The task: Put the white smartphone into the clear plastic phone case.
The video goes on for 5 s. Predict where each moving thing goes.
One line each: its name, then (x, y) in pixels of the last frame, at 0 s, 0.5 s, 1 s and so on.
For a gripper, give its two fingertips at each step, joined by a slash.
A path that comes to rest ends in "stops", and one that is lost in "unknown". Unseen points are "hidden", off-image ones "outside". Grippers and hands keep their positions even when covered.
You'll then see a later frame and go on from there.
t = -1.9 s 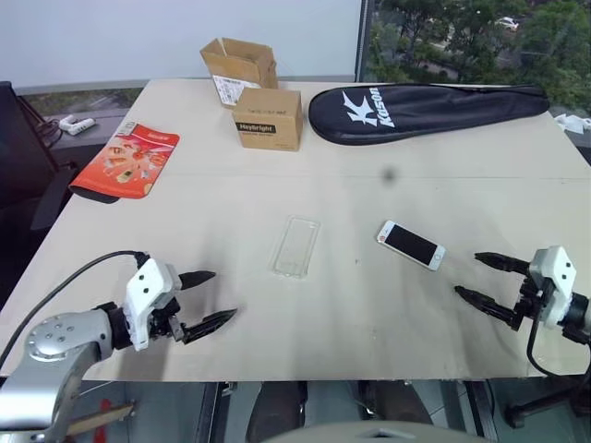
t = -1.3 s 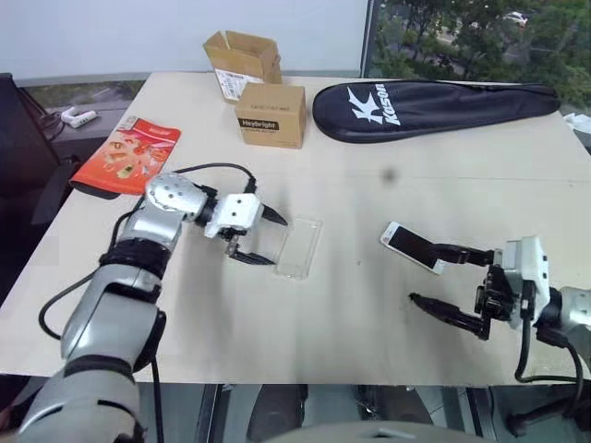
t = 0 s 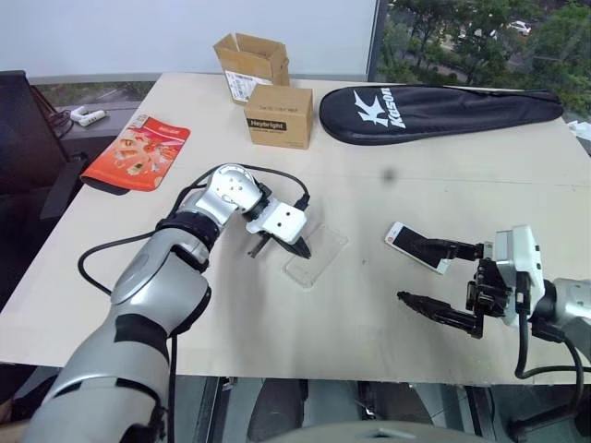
clear plastic phone case: (316, 256) (314, 256) (313, 258) (314, 256) (318, 255) (330, 257) (337, 259) (340, 260) (341, 255) (335, 245) (351, 255)
left gripper: (310, 256)/(308, 258) (315, 243)/(313, 247) (318, 227)/(316, 230) (296, 241)/(294, 244) (285, 258)/(284, 260) (331, 278)/(329, 282) (351, 274)/(345, 281) (334, 253)/(319, 272) (334, 261)/(331, 264) (342, 251)/(341, 259) (359, 246)/(358, 271)
right gripper: (412, 244)/(397, 294) (411, 242)/(394, 291) (409, 239)/(389, 289) (404, 250)/(385, 296) (399, 255)/(381, 299) (404, 250)/(384, 294) (409, 245)/(388, 290) (414, 244)/(391, 287) (417, 243)/(393, 286) (419, 240)/(395, 281) (432, 237)/(405, 271)

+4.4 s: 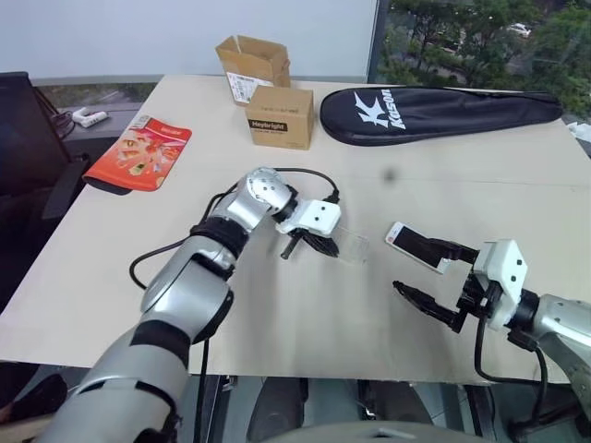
clear plastic phone case: (332, 243) (348, 253) (363, 263) (367, 266) stops
white smartphone: (418, 247) (416, 246) (414, 245) (416, 245) (414, 245) (415, 245) (415, 244) (395, 242) (390, 260) (389, 266) (388, 269)
left gripper: (339, 252)/(337, 257) (355, 247)/(355, 268) (372, 243)/(372, 280) (327, 228)/(332, 268) (312, 226)/(317, 266) (314, 221)/(320, 262) (317, 218)/(323, 259) (332, 199)/(337, 239) (369, 216)/(368, 258) (373, 247)/(370, 258) (368, 260)/(367, 264)
right gripper: (416, 241)/(392, 283) (429, 238)/(403, 273) (442, 235)/(413, 262) (441, 240)/(420, 268) (437, 241)/(420, 269) (439, 242)/(422, 267) (439, 242)/(422, 265) (417, 234)/(407, 264) (412, 247)/(406, 280) (410, 253)/(404, 286) (409, 257)/(404, 290)

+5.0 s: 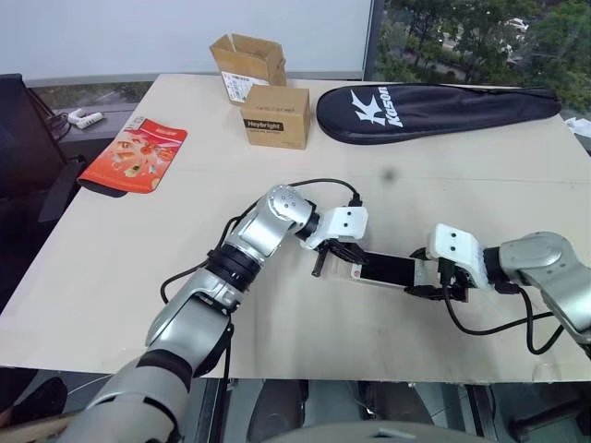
white smartphone: (388, 269) (389, 271) (387, 270) (386, 269) (386, 268) (387, 268) (386, 269) (383, 269) (362, 260) (363, 263) (376, 265)
left gripper: (368, 260)/(367, 264) (372, 265)/(370, 269) (373, 268)/(370, 272) (373, 272)/(370, 276) (373, 271)/(370, 274) (372, 269)/(369, 273) (370, 269)/(368, 273) (362, 276)/(359, 280) (352, 284)/(350, 288) (332, 250)/(331, 254) (342, 255)/(340, 258)
right gripper: (409, 257)/(404, 290) (411, 259)/(403, 293) (409, 259)/(402, 292) (407, 258)/(401, 291) (408, 258)/(401, 290) (408, 258)/(401, 289) (409, 260)/(399, 292) (405, 261)/(395, 292) (381, 246)/(379, 279) (382, 248)/(380, 281) (396, 251)/(392, 285)

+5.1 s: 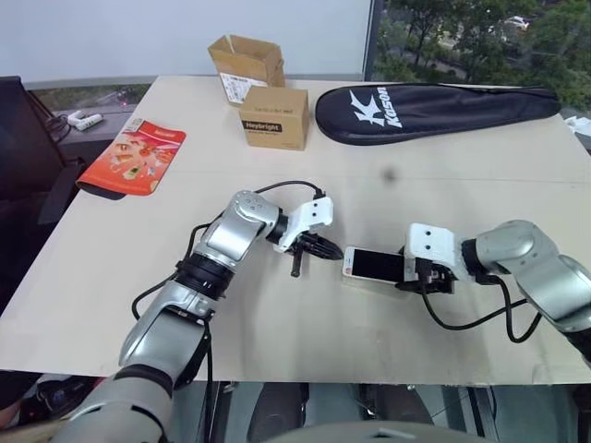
white smartphone: (379, 266) (393, 269) (392, 277) (391, 278) (390, 278) (390, 279) (389, 277) (382, 276) stops
left gripper: (344, 256)/(342, 258) (356, 249)/(355, 253) (369, 259)/(368, 263) (368, 260)/(366, 264) (360, 255)/(359, 259) (343, 249)/(341, 252) (342, 254)/(341, 257) (364, 253)/(362, 257) (383, 259)/(380, 262) (370, 261)/(368, 267) (350, 239)/(351, 250)
right gripper: (399, 252)/(394, 285) (416, 258)/(411, 292) (415, 268)/(408, 299) (415, 269)/(407, 301) (424, 270)/(417, 302) (443, 278)/(437, 302) (426, 286)/(425, 290) (418, 275)/(417, 279) (418, 269)/(417, 272) (415, 270)/(412, 278) (427, 260)/(418, 277)

